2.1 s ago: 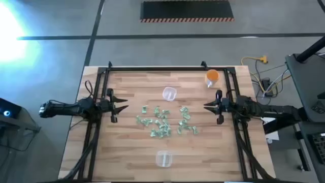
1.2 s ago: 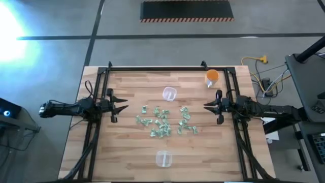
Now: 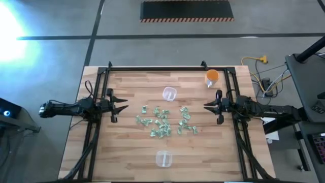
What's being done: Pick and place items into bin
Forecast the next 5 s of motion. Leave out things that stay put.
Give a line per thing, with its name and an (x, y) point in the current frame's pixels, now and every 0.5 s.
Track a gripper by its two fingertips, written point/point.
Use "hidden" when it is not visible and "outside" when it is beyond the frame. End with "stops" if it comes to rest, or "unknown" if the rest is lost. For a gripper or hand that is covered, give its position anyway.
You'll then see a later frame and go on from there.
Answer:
robot's left gripper: (129, 102)/(129, 106) (129, 102)/(129, 106) (129, 101)/(129, 106) (124, 94)/(125, 98) (121, 86)/(123, 89) (129, 97)/(131, 100) (135, 106)/(135, 110) (134, 108)/(134, 112) (138, 113)/(137, 117) (139, 115)/(138, 119) (139, 117)/(139, 121)
robot's right gripper: (204, 107)/(204, 105) (204, 107)/(204, 105) (204, 107)/(204, 105) (204, 106)/(204, 104) (206, 105)/(206, 103) (203, 107)/(203, 105) (198, 111)/(198, 109) (193, 111)/(193, 110) (190, 112)/(190, 111) stops

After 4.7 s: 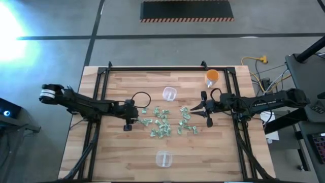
green wrapped candy: (138, 119) (139, 119) (138, 119) (138, 119) (139, 117) (148, 109) (161, 98) (167, 96) (171, 95) stops
robot's left gripper: (139, 117)/(139, 120) (138, 117)/(138, 121) (136, 116)/(136, 120) (135, 116)/(135, 120) (136, 116)/(136, 117) (149, 109)/(149, 109) (160, 96)/(160, 96) (167, 91)/(167, 91) (168, 89)/(168, 94) (155, 101)/(155, 107) (142, 111)/(141, 116)
robot's right gripper: (190, 112)/(190, 111) (190, 112)/(190, 111) (190, 112)/(190, 111) (190, 112)/(190, 111) (190, 112)/(190, 111) (190, 112)/(190, 110) (190, 112)/(190, 110) (190, 112)/(190, 110) (190, 112)/(190, 110) (190, 119)/(189, 117) (188, 126)/(188, 124)

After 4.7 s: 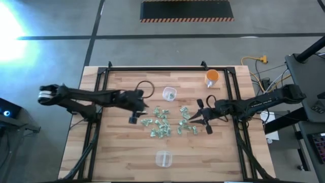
green wrapped candy: (187, 127) (187, 127) (187, 127) (187, 127) (187, 127) (185, 129) (177, 139) (168, 151) (165, 157) stops
robot's left gripper: (148, 108)/(147, 113) (140, 110)/(139, 116) (139, 110)/(138, 116) (140, 111)/(139, 117) (140, 111)/(139, 117) (140, 111)/(139, 117) (140, 111)/(139, 117) (140, 111)/(139, 117) (140, 111)/(139, 117) (140, 112)/(139, 118) (142, 113)/(141, 119)
robot's right gripper: (189, 122)/(188, 121) (187, 125)/(187, 123) (187, 127)/(187, 124) (188, 130)/(188, 126) (188, 128)/(188, 127) (185, 129)/(185, 128) (177, 141)/(177, 141) (167, 153)/(167, 153) (167, 157)/(167, 157) (167, 157)/(165, 154) (172, 144)/(172, 141)

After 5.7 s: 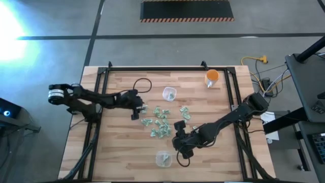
green wrapped candy: (145, 109) (145, 110) (150, 104) (165, 97) (168, 95) stops
robot's left gripper: (145, 104)/(145, 109) (146, 107)/(146, 111) (151, 102)/(151, 102) (164, 95)/(164, 95) (170, 92)/(170, 92) (168, 88)/(168, 91) (157, 91)/(157, 95) (141, 99)/(140, 104) (134, 98)/(134, 103) stops
robot's right gripper: (175, 141)/(174, 138) (175, 141)/(174, 138) (175, 140)/(174, 138) (174, 140)/(174, 138) (175, 140)/(174, 138) (175, 140)/(174, 138) (180, 136)/(180, 134) (178, 131)/(178, 127) (180, 131)/(180, 125) (179, 129)/(179, 128) (180, 129)/(180, 129)

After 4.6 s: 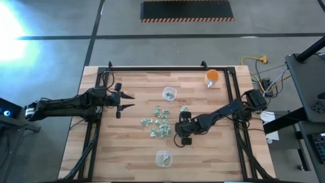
green wrapped candy: hidden hidden (179, 132) (179, 133) (179, 133) (179, 133) (179, 133) (180, 132) (177, 136) (173, 142) (169, 156)
robot's right gripper: (179, 129)/(179, 128) (180, 129)/(180, 129) (180, 131)/(180, 131) (178, 130)/(178, 127) (180, 131)/(180, 126) (179, 130)/(179, 126) (180, 130)/(180, 126) (180, 129)/(180, 129) (177, 128)/(177, 128) (171, 142)/(171, 142) (168, 153)/(168, 153)

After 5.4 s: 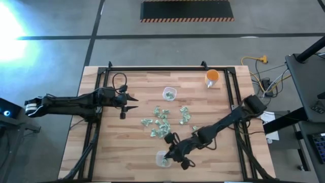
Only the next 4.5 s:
green wrapped candy: (144, 123) (144, 123) (144, 123) (144, 123) (144, 123) (145, 123) (145, 123) (145, 122) (146, 121) (152, 112)
robot's left gripper: (138, 101)/(138, 106) (138, 101)/(138, 106) (138, 101)/(138, 106) (138, 107)/(137, 112) (143, 119)/(141, 123) (146, 121)/(144, 125) (146, 121)/(144, 124) (145, 122)/(145, 123) (146, 121)/(146, 121) (151, 114)/(151, 114)
robot's right gripper: (164, 157)/(164, 157) (162, 155)/(162, 155) (163, 155)/(163, 154) (165, 155)/(163, 153) (171, 147)/(170, 145) (172, 144)/(172, 142) (172, 144)/(172, 142) (173, 144)/(172, 142) (173, 144)/(172, 142) (175, 140)/(174, 138)

